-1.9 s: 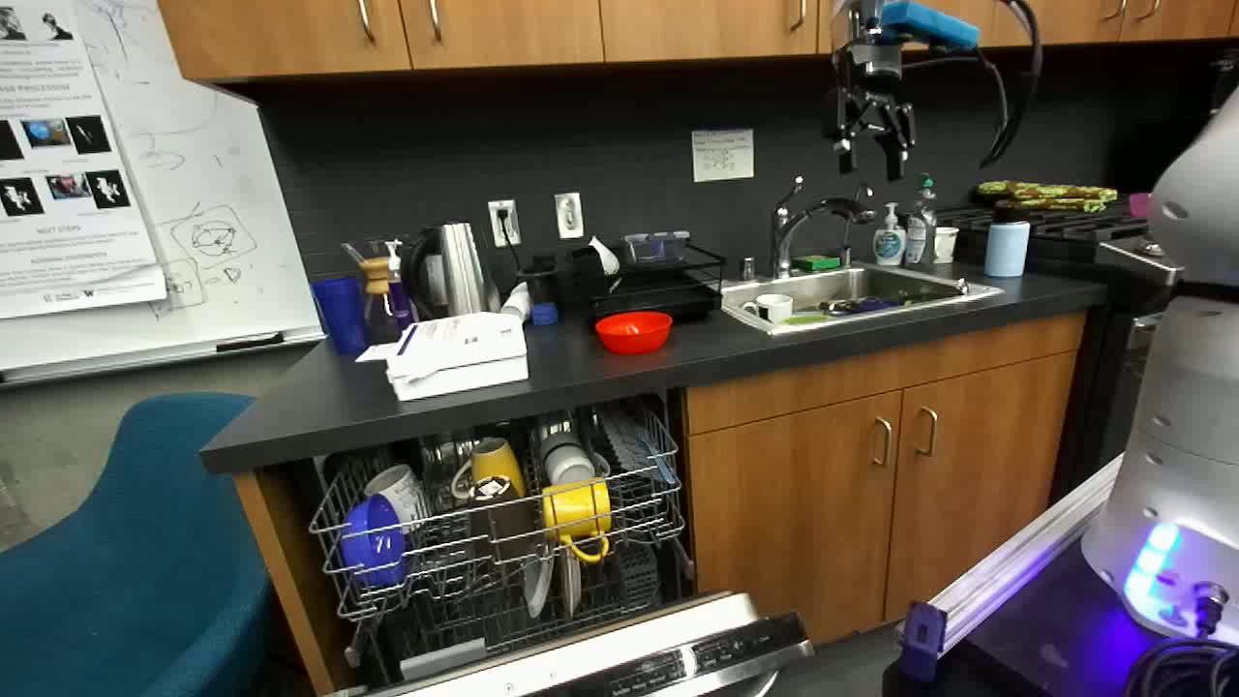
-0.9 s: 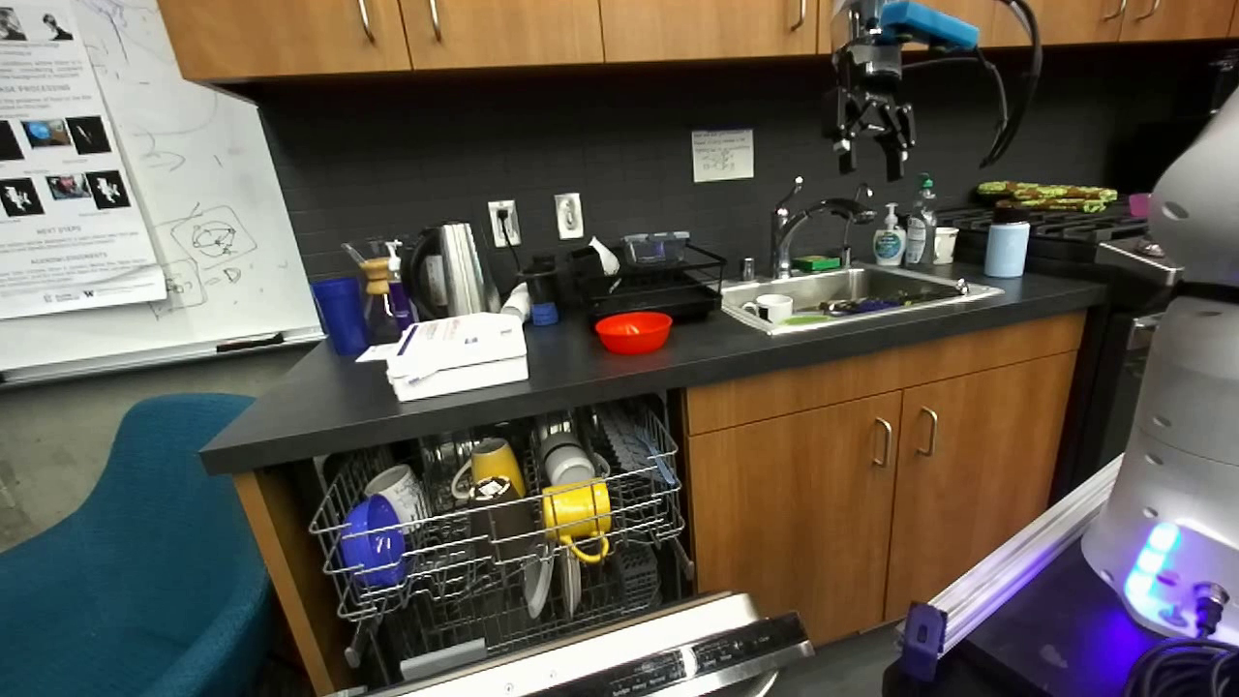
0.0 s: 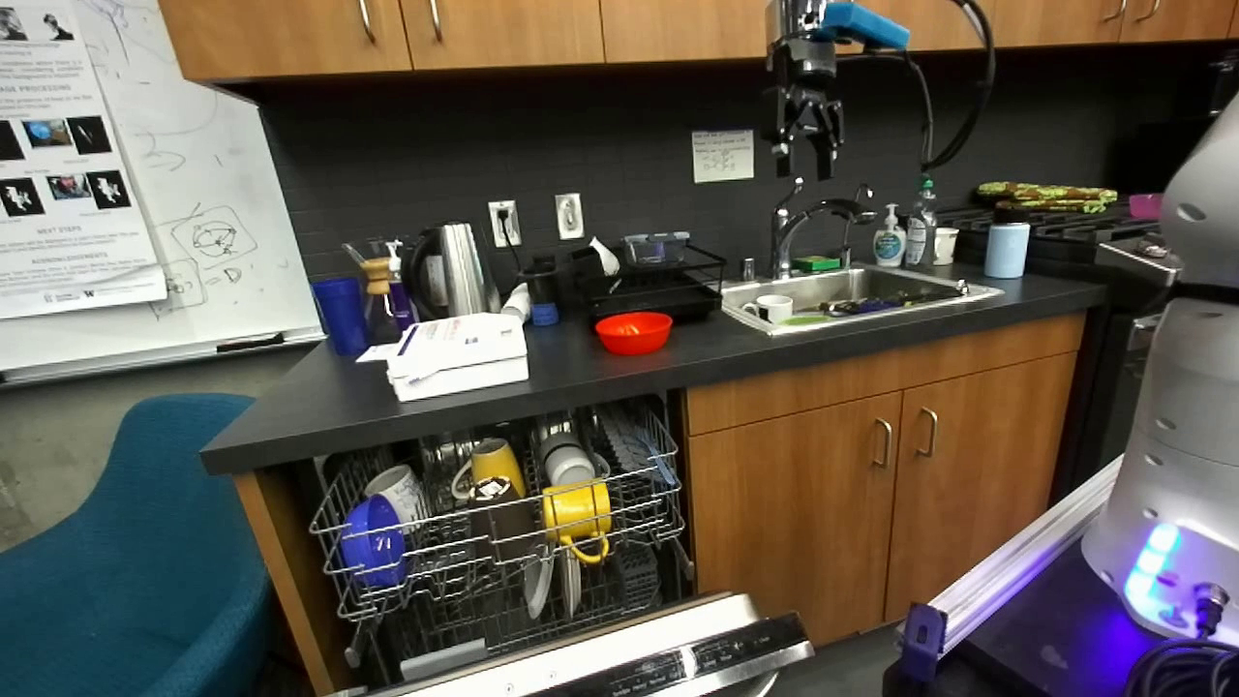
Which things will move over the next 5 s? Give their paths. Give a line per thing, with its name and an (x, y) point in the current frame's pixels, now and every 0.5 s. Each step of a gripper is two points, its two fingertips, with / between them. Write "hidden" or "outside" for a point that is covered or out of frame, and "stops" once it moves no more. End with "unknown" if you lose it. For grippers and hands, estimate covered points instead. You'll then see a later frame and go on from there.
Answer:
gripper: (824, 184)/(788, 181) (735, 177)/(705, 175) (657, 186)/(642, 189) (616, 235)/(618, 242) (632, 268)/(641, 282) (662, 291)/(672, 305) (664, 301)/(673, 317) (645, 295)/(645, 311) (621, 295)/(618, 312) (617, 303)/(613, 321) (638, 306)/(632, 324)

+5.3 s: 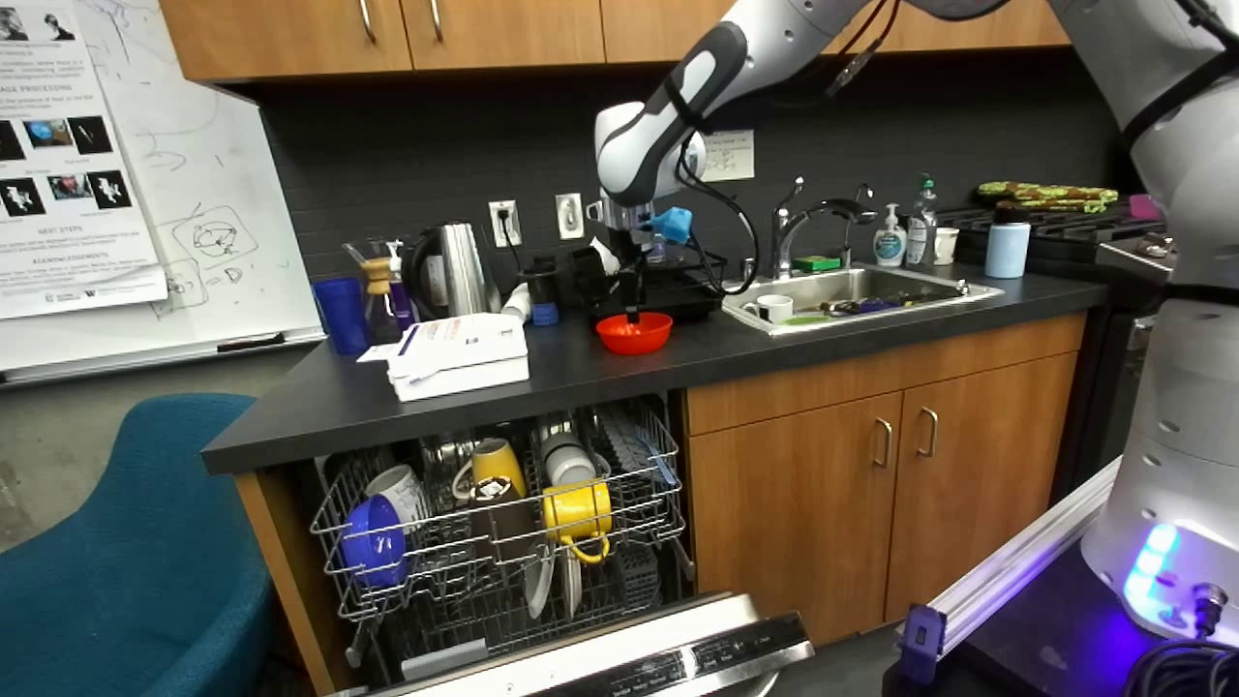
gripper: (640, 306)/(634, 324) (645, 310)/(636, 326) (648, 317)/(636, 329) (648, 328)/(636, 336) (628, 322)/(628, 327) (635, 332)/(644, 340) (621, 316)/(630, 330) (621, 308)/(629, 329) (628, 313)/(632, 337) (631, 317)/(635, 343) (642, 323)/(645, 350)

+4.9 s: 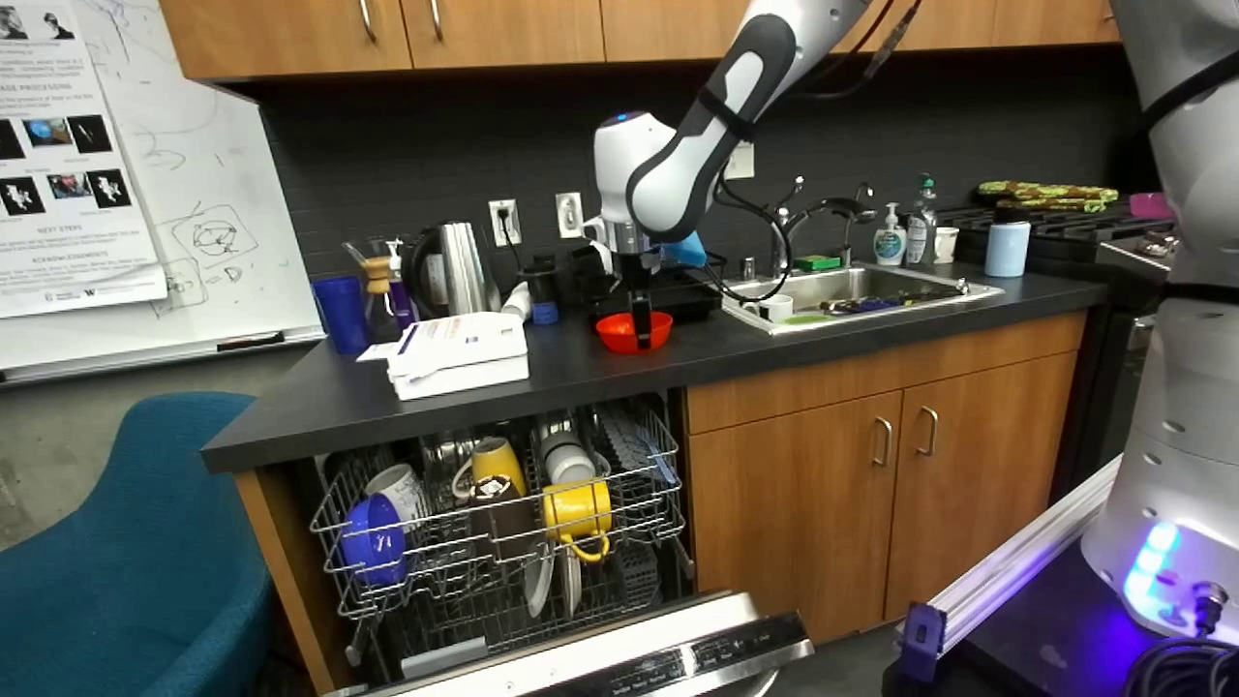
red bowl: (633, 331) (633, 331) (633, 331) (638, 330) (657, 328) (642, 327) (625, 304) (618, 271) (594, 249) (521, 325) (441, 415)
gripper: (640, 323)/(644, 350) (644, 323)/(646, 350) (653, 328)/(655, 353) (660, 340)/(660, 350) (657, 341)/(657, 342) (638, 337)/(638, 338) (622, 309)/(621, 309) (610, 272)/(609, 271) (577, 246)/(576, 245) (494, 295)/(490, 294) (343, 476)/(335, 478)

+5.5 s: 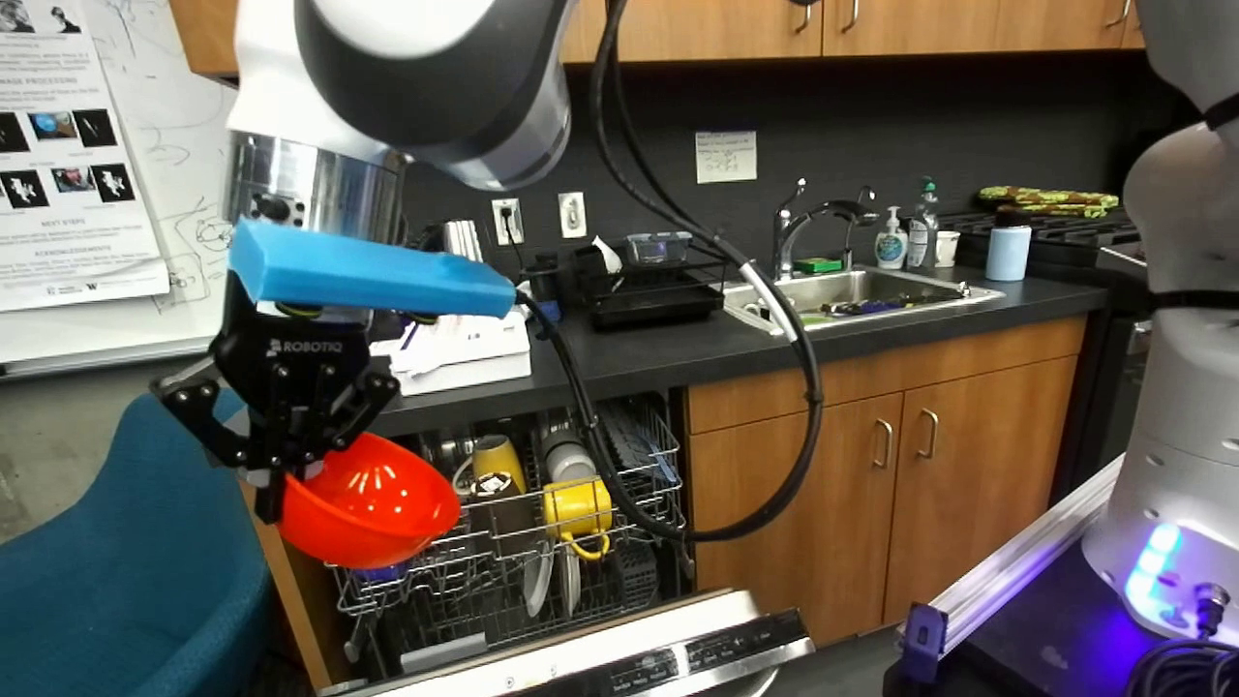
red bowl: (366, 500) (309, 507) (253, 514) (221, 505) (231, 508) (266, 507) (316, 473) (364, 440) (361, 444) (365, 445) (373, 445)
gripper: (282, 513)/(272, 515) (255, 484)/(246, 485) (180, 510)/(170, 510) (125, 497)/(116, 496) (154, 505)/(146, 504) (185, 528)/(178, 529) (260, 485)/(254, 486) (312, 442)/(308, 442) (316, 444)/(311, 445) (292, 412)/(288, 411) (318, 387)/(314, 385)

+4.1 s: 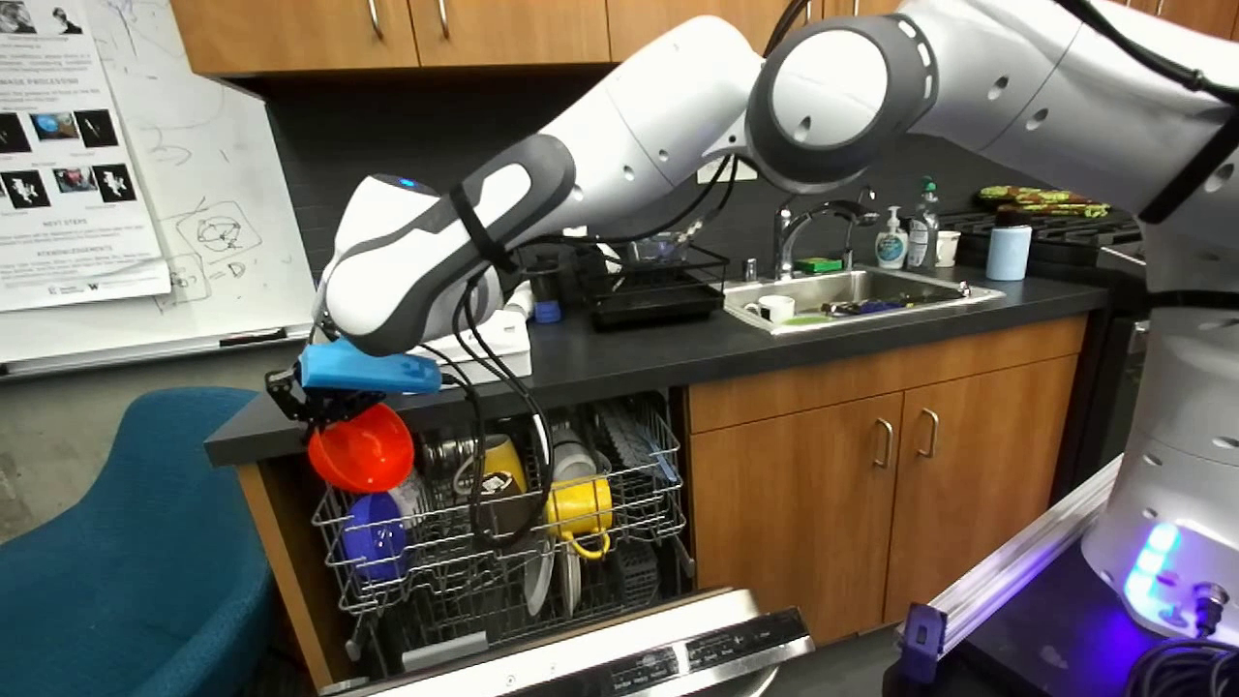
red bowl: (360, 445) (367, 445) (375, 445) (389, 463) (422, 493) (449, 491) (438, 488) (413, 462) (400, 472) (398, 479) (409, 484)
gripper: (310, 441)/(306, 441) (295, 401)/(291, 400) (325, 389)/(321, 387) (347, 460)/(343, 459) (402, 498)/(399, 498) (444, 503)/(443, 504) (448, 511)/(448, 514) (426, 489)/(427, 493) (415, 506)/(416, 510) (406, 510)/(407, 513) (421, 518)/(421, 521)

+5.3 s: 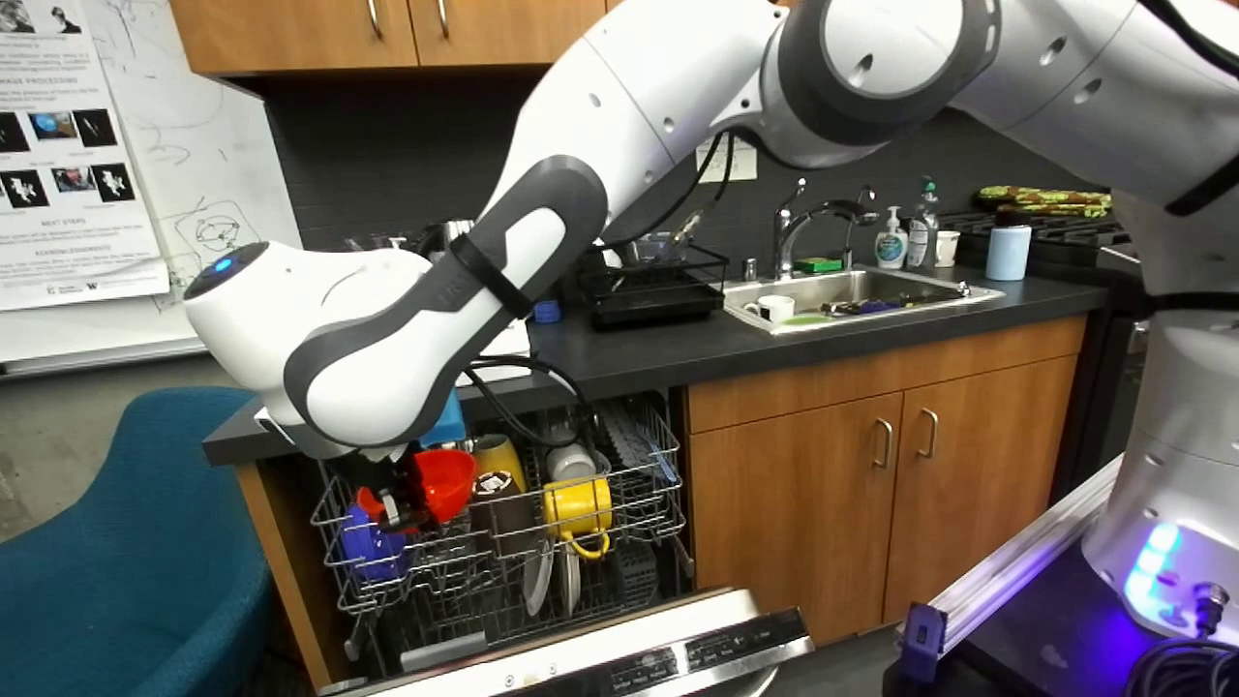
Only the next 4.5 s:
gripper: (430, 522)/(430, 525) (436, 521)/(436, 524) (439, 510)/(439, 514) (442, 501)/(442, 505) (425, 500)/(425, 503) (418, 505)/(418, 507) (409, 489)/(408, 492) (420, 495)/(420, 498) (419, 511)/(418, 514) (424, 510)/(423, 512)

